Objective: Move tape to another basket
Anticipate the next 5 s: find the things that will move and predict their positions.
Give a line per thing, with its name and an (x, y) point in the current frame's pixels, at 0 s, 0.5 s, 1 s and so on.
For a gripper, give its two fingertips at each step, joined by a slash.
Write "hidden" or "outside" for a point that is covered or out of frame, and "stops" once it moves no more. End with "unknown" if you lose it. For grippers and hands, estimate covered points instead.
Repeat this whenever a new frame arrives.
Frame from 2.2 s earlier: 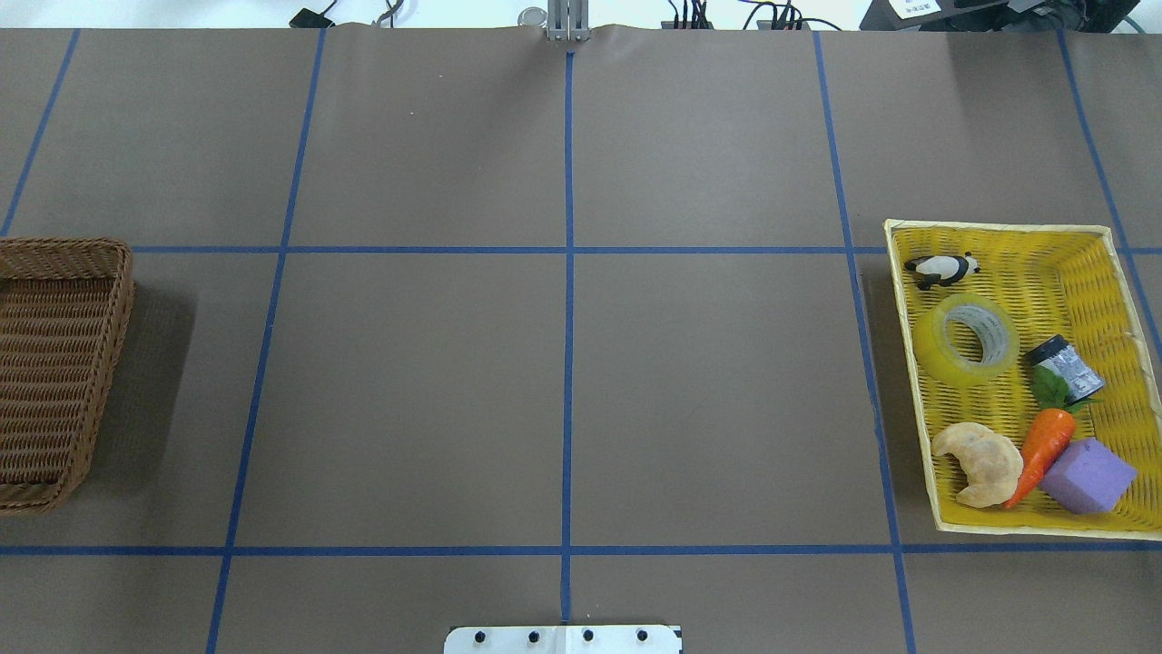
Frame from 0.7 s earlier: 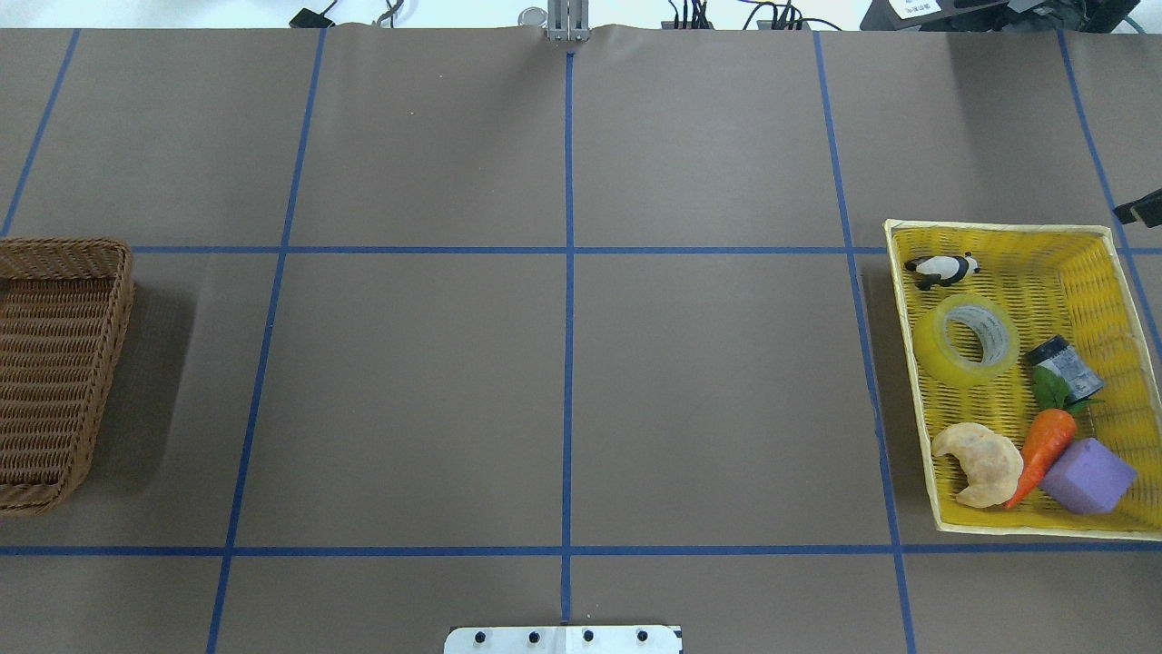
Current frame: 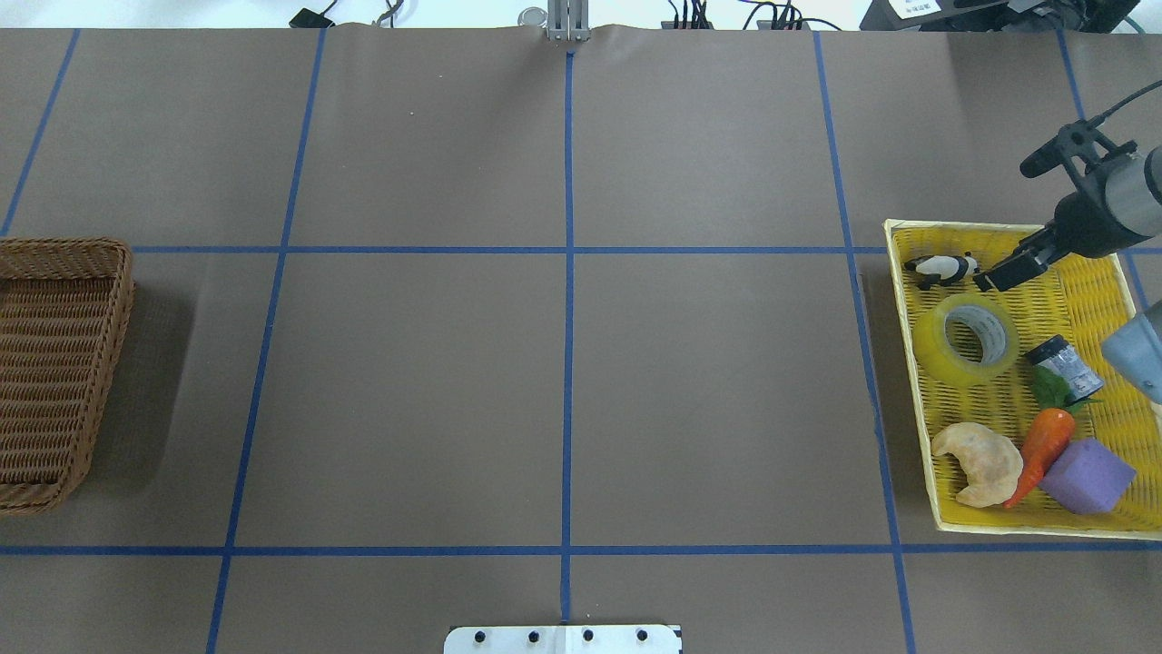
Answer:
yellow tape roll: (966, 340) (966, 340) (967, 333) (972, 313) (976, 293) (923, 254) (805, 218) (673, 213) (568, 227) (488, 239) (430, 256)
robot's left gripper: outside outside outside outside outside outside outside outside (51, 127)/(102, 127) (192, 165)/(227, 166) (281, 199)/(309, 205)
robot's right gripper: (979, 285)/(1021, 251) (978, 321)/(1021, 290) (968, 339)/(1005, 310) (973, 328)/(983, 320) (992, 293)/(1002, 286) (963, 239)/(974, 233) (815, 209)/(827, 206) (700, 212)/(714, 211) (600, 227)/(615, 226) (521, 237)/(538, 237) (462, 257)/(480, 256)

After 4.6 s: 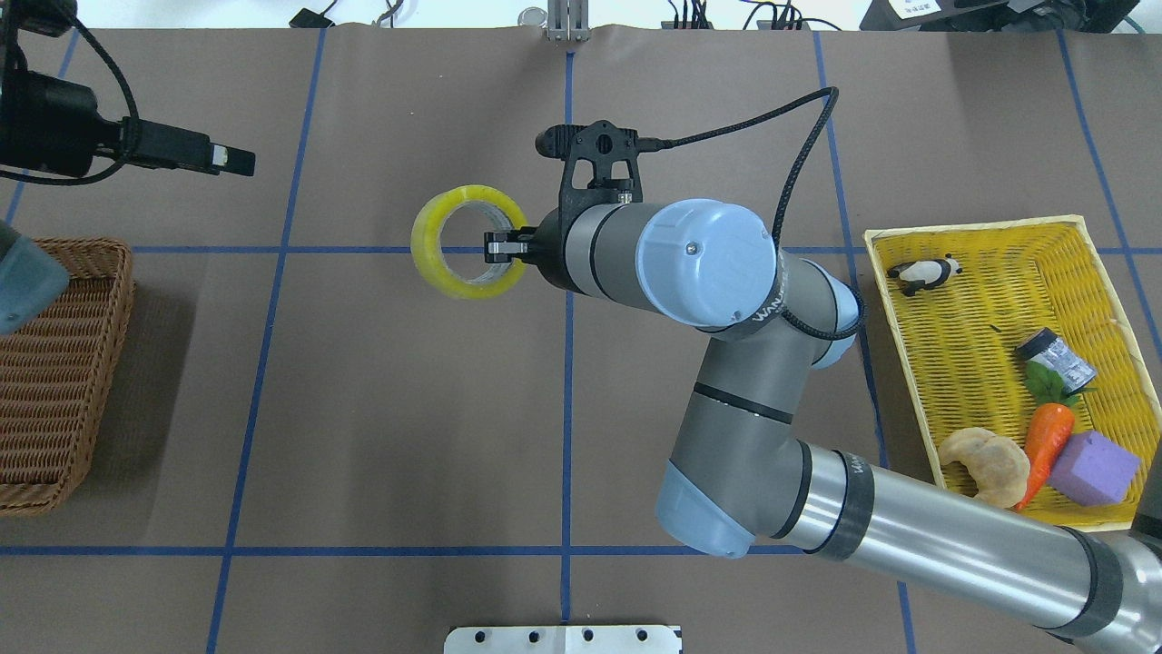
yellow tape roll: (468, 242) (417, 261) (394, 267) (387, 265) (381, 264) (381, 262) (383, 260) (381, 261) (378, 261) (334, 250) (215, 269)
robot's left gripper: (224, 174)/(256, 176) (290, 206)/(317, 214) (310, 229)/(335, 240) (317, 236)/(341, 248) (323, 243)/(347, 256) (331, 250)/(352, 261) (339, 258)/(354, 264) (339, 258)/(354, 263) (337, 260)/(352, 265) (300, 253)/(315, 257) (168, 260)/(181, 261)
robot's right gripper: (504, 242)/(521, 241) (452, 260)/(470, 259) (431, 264)/(450, 263) (423, 263)/(442, 262) (418, 261)/(437, 260) (417, 258)/(436, 257) (404, 235)/(464, 237) (404, 242)/(488, 244) (438, 278)/(519, 275) (566, 230)/(638, 226) (757, 186)/(826, 170)

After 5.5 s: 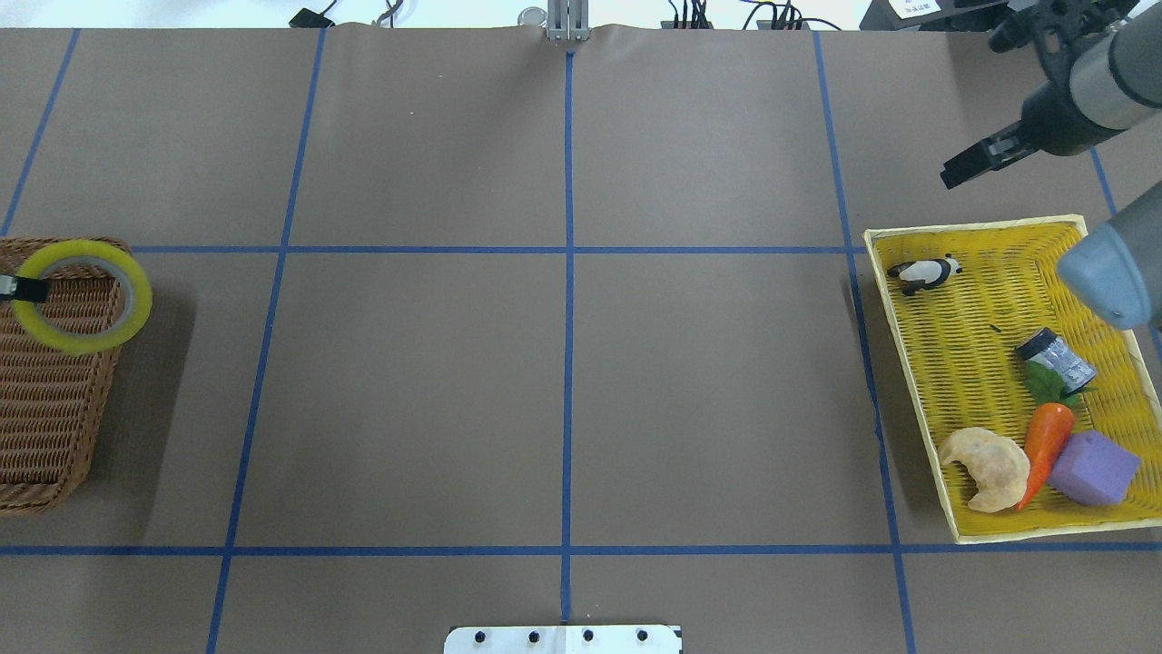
yellow tape roll: (82, 296) (7, 331) hidden hidden hidden hidden (62, 320) stops
robot's left gripper: (41, 301)/(52, 300) outside outside outside outside outside outside outside outside outside outside
robot's right gripper: (941, 184)/(1006, 156) (1093, 215)/(1158, 185) outside outside stops

